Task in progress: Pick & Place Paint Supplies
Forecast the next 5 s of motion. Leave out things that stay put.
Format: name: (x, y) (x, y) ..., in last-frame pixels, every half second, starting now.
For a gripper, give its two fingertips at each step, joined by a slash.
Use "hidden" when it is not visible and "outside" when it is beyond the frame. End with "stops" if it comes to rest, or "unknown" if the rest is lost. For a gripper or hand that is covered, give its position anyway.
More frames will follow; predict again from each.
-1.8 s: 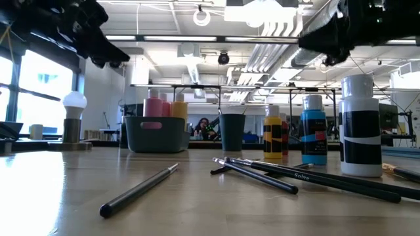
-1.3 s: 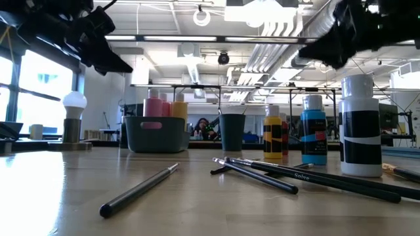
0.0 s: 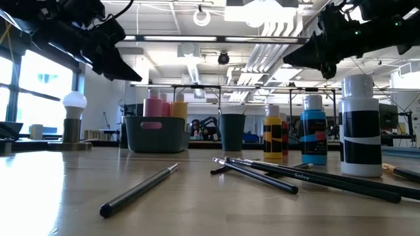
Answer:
robot's right gripper: (283, 61)/(283, 62) (278, 81)/(285, 87) (269, 91)/(278, 94) (270, 112)/(280, 116) (273, 117)/(283, 120) (274, 117)/(284, 121) (271, 115)/(282, 119) (272, 115)/(282, 118) (272, 115)/(282, 118) (274, 124)/(285, 127) (269, 124)/(280, 127)

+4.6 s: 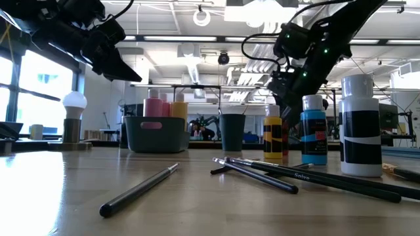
red paint bottle: (280, 134) (280, 134) (280, 134) (280, 134) (278, 132) (270, 132) (270, 133) hidden hidden hidden hidden
robot's right gripper: (273, 127)/(284, 129) (269, 124)/(280, 127) (271, 125)/(278, 126) (271, 125)/(278, 126) (267, 122)/(273, 124) (256, 113)/(261, 116) (257, 113)/(261, 115) (253, 96)/(256, 98) (256, 72)/(257, 74) (269, 77)/(270, 77) (272, 83)/(273, 83)

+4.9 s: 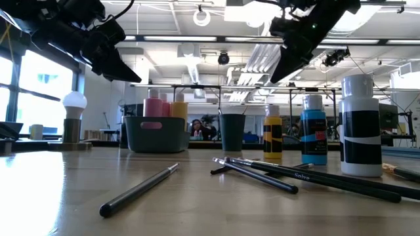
robot's right gripper: (272, 82)/(273, 82) (274, 90)/(275, 90) (271, 113)/(272, 113) (269, 112)/(270, 114) (268, 111)/(270, 114) (266, 110)/(268, 113) (269, 117)/(271, 119) stops

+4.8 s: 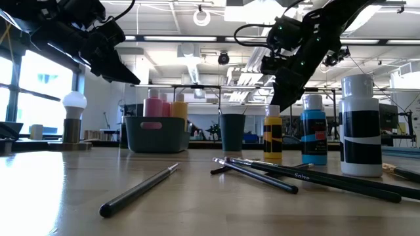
red paint bottle: hidden hidden (262, 127) (254, 117) (241, 106) (225, 110) (201, 120) (200, 126) (199, 131) stops
robot's right gripper: (267, 117)/(268, 118) (265, 116)/(267, 117) (258, 108)/(260, 109) (252, 99)/(254, 101) (241, 84)/(243, 86) (221, 93)/(224, 95) (198, 99)/(201, 101) (196, 107)/(198, 109) (196, 112)/(199, 113) (195, 111)/(199, 111) (214, 72)/(217, 73)

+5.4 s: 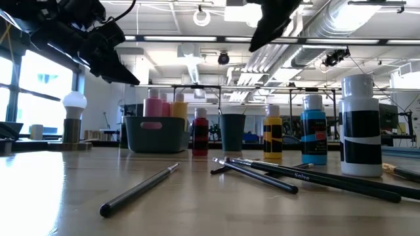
robot's right gripper: (254, 44)/(253, 50) (268, 75)/(266, 82) (269, 98)/(266, 104) (270, 103)/(268, 110) (268, 105)/(266, 111) (269, 106)/(267, 112) (272, 107)/(270, 113) (270, 116)/(269, 120) (266, 116)/(265, 120) stops

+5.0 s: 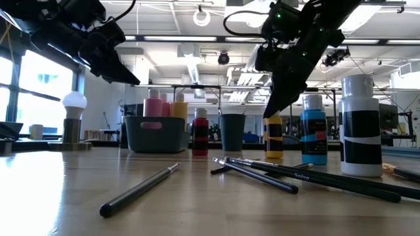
yellow paint bottle with black label: (273, 132) (267, 128) (260, 124) (250, 120) (233, 117) (206, 118) (189, 114) (186, 122) (190, 130) stops
robot's right gripper: (265, 116)/(265, 119) (263, 115)/(263, 118) (255, 109)/(255, 112) (244, 98)/(245, 101) (227, 100)/(228, 103) (199, 97)/(200, 100) (181, 94)/(182, 97) (180, 104)/(181, 106) (184, 111)/(185, 112) (184, 111)/(185, 113) (188, 83)/(188, 87)

